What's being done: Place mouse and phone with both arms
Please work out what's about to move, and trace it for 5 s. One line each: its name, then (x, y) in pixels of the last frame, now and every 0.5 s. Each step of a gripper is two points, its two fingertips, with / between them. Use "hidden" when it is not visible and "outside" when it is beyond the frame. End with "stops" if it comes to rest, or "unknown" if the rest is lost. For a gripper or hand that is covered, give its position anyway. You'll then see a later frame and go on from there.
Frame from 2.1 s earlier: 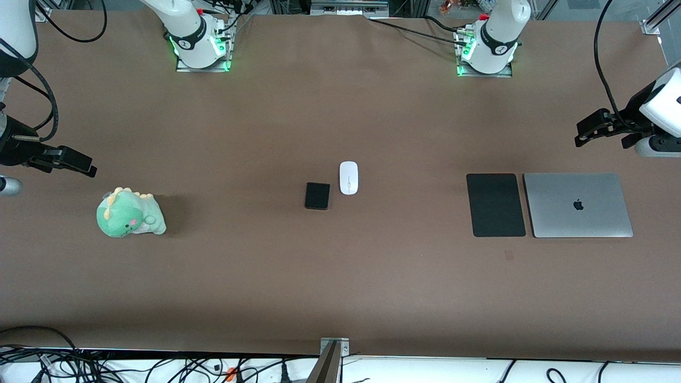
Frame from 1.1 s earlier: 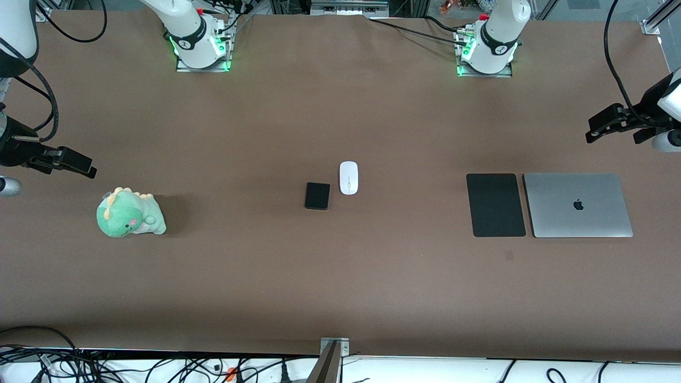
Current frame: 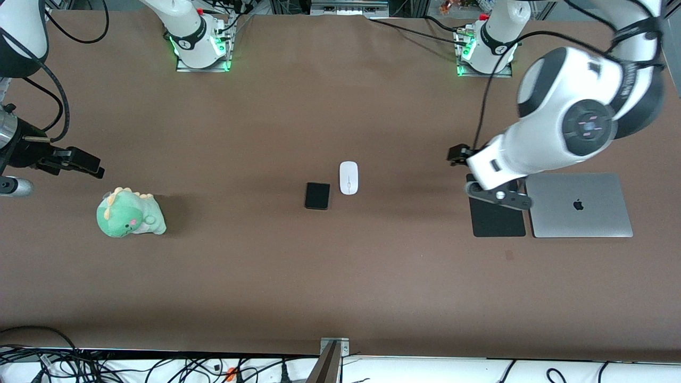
white computer mouse: (349, 178) (349, 178) (349, 178) (349, 178) (349, 178) (349, 178) (349, 178) (357, 187) (395, 196) (448, 203) (500, 209)
robot's left gripper: (452, 161)/(487, 171) (383, 167)/(415, 173) (343, 170)/(371, 174) (340, 173)/(366, 175) (337, 174)/(363, 175) (335, 174)/(362, 176) (339, 176)/(361, 178) (342, 183)/(359, 184) (386, 187)/(406, 186) (478, 203)/(498, 205) (505, 207)/(524, 207)
robot's right gripper: (61, 171)/(101, 174) (61, 171)/(101, 174) (61, 171)/(101, 174) (62, 171)/(101, 174) (62, 171)/(102, 174) (63, 171)/(102, 174) (63, 171)/(102, 174) (63, 171)/(102, 174) (64, 171)/(103, 173) (84, 172)/(123, 174) (139, 178)/(176, 182)

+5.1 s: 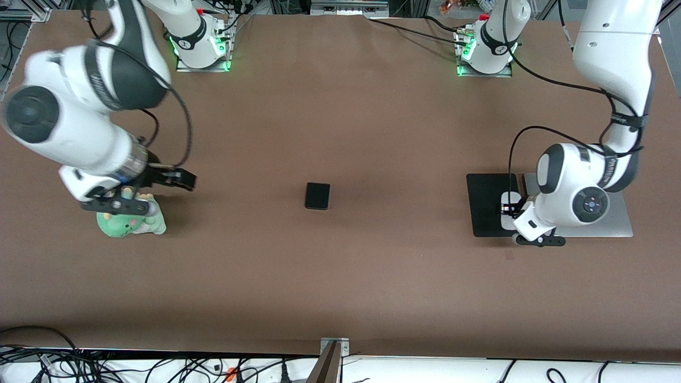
small black phone: (317, 196) (317, 196) (317, 196) (317, 196) (317, 196) (317, 196) (303, 202) (262, 218) (215, 217) (202, 213) (200, 213)
robot's left gripper: (501, 210)/(519, 211) (490, 210)/(509, 211) (502, 212)/(533, 213) (544, 193)/(583, 194) (587, 175)/(629, 168) (607, 178)/(647, 169) (583, 173)/(623, 167) (560, 151)/(601, 149) (557, 147)/(597, 145) (548, 154)/(587, 153) (550, 155)/(590, 153)
robot's right gripper: (153, 184)/(190, 187) (231, 206)/(263, 212) (285, 202)/(314, 207) (299, 199)/(326, 203) (304, 196)/(330, 200) (305, 200)/(327, 203) (296, 203)/(319, 205) (243, 222)/(268, 222) (201, 222)/(225, 222) (187, 219)/(210, 218) (185, 217)/(213, 216)

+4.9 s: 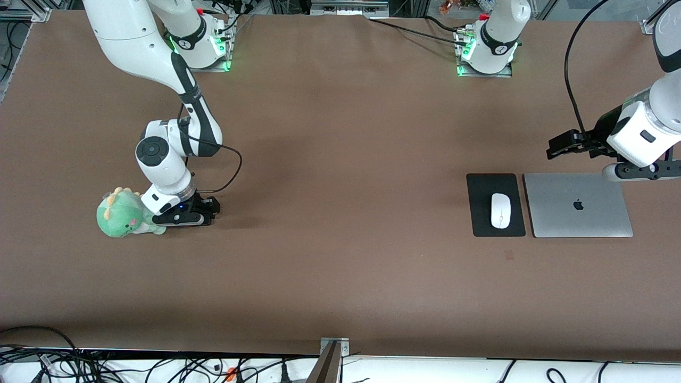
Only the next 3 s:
robot's left gripper: (549, 155)/(589, 153) (551, 155)/(590, 153) (557, 155)/(597, 154) (558, 155)/(598, 154) (559, 154)/(599, 152) (562, 153)/(603, 151) (564, 156)/(605, 154)
robot's right gripper: (185, 217)/(212, 216) (183, 219)/(212, 218) (165, 211)/(195, 212) (102, 184)/(134, 188) (66, 166)/(103, 169) (55, 160)/(93, 163) (51, 166)/(90, 170)

